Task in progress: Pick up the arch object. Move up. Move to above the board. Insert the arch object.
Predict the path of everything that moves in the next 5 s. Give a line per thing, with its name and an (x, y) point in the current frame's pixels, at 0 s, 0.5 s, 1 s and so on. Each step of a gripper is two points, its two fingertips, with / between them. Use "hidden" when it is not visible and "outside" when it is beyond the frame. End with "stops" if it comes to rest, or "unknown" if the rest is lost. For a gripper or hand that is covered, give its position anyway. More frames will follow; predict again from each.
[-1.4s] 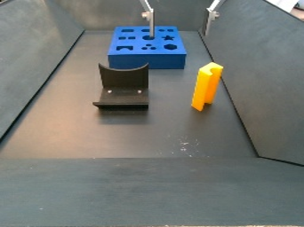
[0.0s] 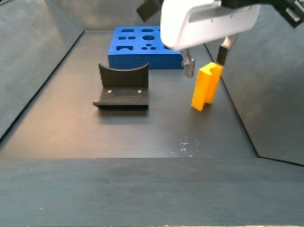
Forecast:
yellow arch block: (207, 86) (207, 86) (206, 84) (202, 82) (202, 75) (206, 61) (213, 49) (206, 17) (195, 2) hidden hidden
gripper: (190, 75)/(218, 64) (193, 88)/(217, 76) (198, 83)/(209, 78) (195, 80)/(206, 75) (195, 74)/(206, 69) (198, 58)/(210, 53) (205, 46)/(216, 41) (204, 16)/(217, 13) outside outside outside

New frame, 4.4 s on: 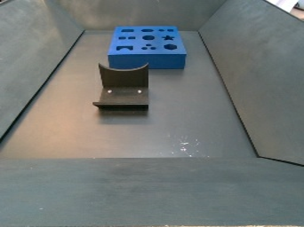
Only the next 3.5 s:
yellow arch block: hidden hidden hidden hidden (135, 6) (131, 15) (127, 24) (123, 32)
gripper: outside outside outside outside outside (123, 4)/(137, 5) (119, 19)/(131, 20) (117, 28)/(130, 29)

